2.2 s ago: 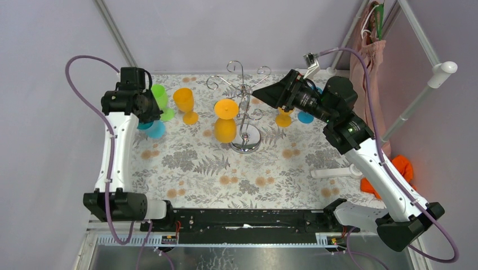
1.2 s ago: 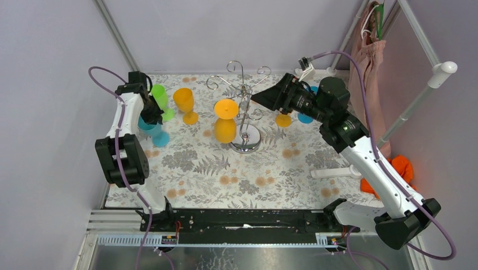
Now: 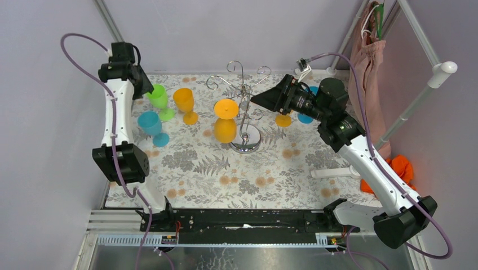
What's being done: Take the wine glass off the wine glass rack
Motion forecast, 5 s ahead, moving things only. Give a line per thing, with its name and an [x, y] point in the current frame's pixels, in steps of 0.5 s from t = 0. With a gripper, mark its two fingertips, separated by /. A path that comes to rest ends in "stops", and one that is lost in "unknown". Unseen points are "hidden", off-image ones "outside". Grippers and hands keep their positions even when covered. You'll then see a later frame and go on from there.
robot's left gripper: [144, 96]/[152, 92] [170, 90]/[178, 86] [202, 98]/[209, 95] [208, 97]/[215, 94] [209, 99]/[216, 97] [209, 101]/[216, 98] [209, 101]/[216, 98] [209, 101]/[216, 98] [208, 100]/[215, 98] [205, 100]/[213, 97] [202, 98]/[211, 96]
robot's right gripper: [252, 98]/[259, 100] [244, 100]/[250, 102] [236, 103]/[242, 105] [230, 103]/[237, 104] [232, 104]/[237, 105] [232, 107]/[233, 107] [230, 106]/[230, 106] [233, 99]/[233, 99] [231, 101]/[231, 101] [227, 103]/[227, 103] [227, 99]/[227, 99]

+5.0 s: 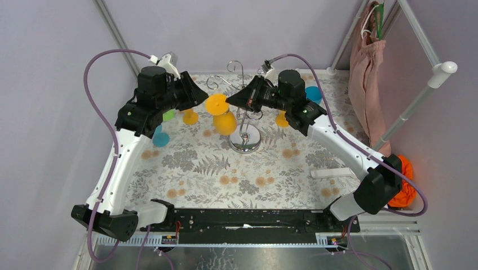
orange plastic wine glass: [221, 114] [223, 111] [225, 108] [227, 105] [232, 116] [239, 125] [233, 125] [234, 111] [245, 79] [233, 68] [222, 68]
robot's left gripper: [202, 99]/[211, 97] [201, 98]/[210, 95] [201, 98]/[210, 96] [201, 98]/[210, 96] [201, 99]/[210, 96] [202, 99]/[211, 96] [201, 99]/[210, 97] [193, 92]/[202, 90] [203, 83]/[204, 87] [205, 88]/[202, 95] [202, 85]/[200, 92]
robot's right gripper: [227, 100]/[227, 100] [229, 95]/[229, 95] [239, 95]/[239, 95] [242, 95]/[242, 95] [249, 102]/[249, 102] [250, 110]/[250, 110] [240, 118]/[240, 118] [247, 99]/[247, 99] [266, 69]/[266, 69] [252, 53]/[252, 53] [246, 58]/[246, 58]

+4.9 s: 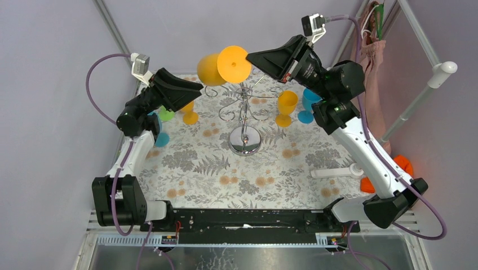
orange plastic wine glass: [223, 66] [219, 72] [208, 79] [199, 84] [194, 89] [189, 81] [146, 38] [146, 87] [165, 110] [181, 129] [191, 139]
robot's left gripper: [203, 86]/[200, 92] [202, 86]/[200, 92] [198, 87]/[195, 97] [196, 92]/[192, 102] [193, 102]/[193, 102] [193, 94]/[193, 94] [159, 48]/[159, 48] [159, 90]/[159, 90] [182, 112]/[182, 112] [190, 129]/[190, 129] [205, 138]/[205, 138]
robot's right gripper: [248, 55]/[248, 55] [245, 60]/[245, 60] [242, 62]/[242, 62] [237, 70]/[237, 70] [233, 71]/[233, 71] [239, 76]/[226, 81] [274, 82]/[270, 79] [292, 82]/[305, 82] [292, 83]/[308, 85] [292, 83]/[309, 86] [297, 85]/[316, 88]

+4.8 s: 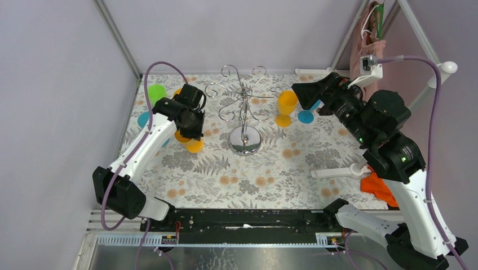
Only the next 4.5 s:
orange plastic wine glass: [189, 139] [196, 139] [194, 142] [194, 147] stops
robot's left gripper: [201, 140]/[201, 140] [207, 140]/[207, 140] [205, 143]/[205, 143] [206, 149]/[206, 149] [206, 151]/[207, 151] [203, 150]/[211, 151] [198, 134]/[207, 134] [184, 109]/[194, 108] [162, 107]/[174, 107] [160, 105]/[173, 105]
robot's right gripper: [294, 84]/[313, 87] [299, 85]/[319, 88] [296, 84]/[316, 87] [296, 84]/[316, 87] [295, 85]/[316, 88] [294, 87]/[314, 90] [292, 86]/[313, 89] [291, 88]/[313, 92] [300, 96]/[324, 102] [304, 98]/[329, 104]

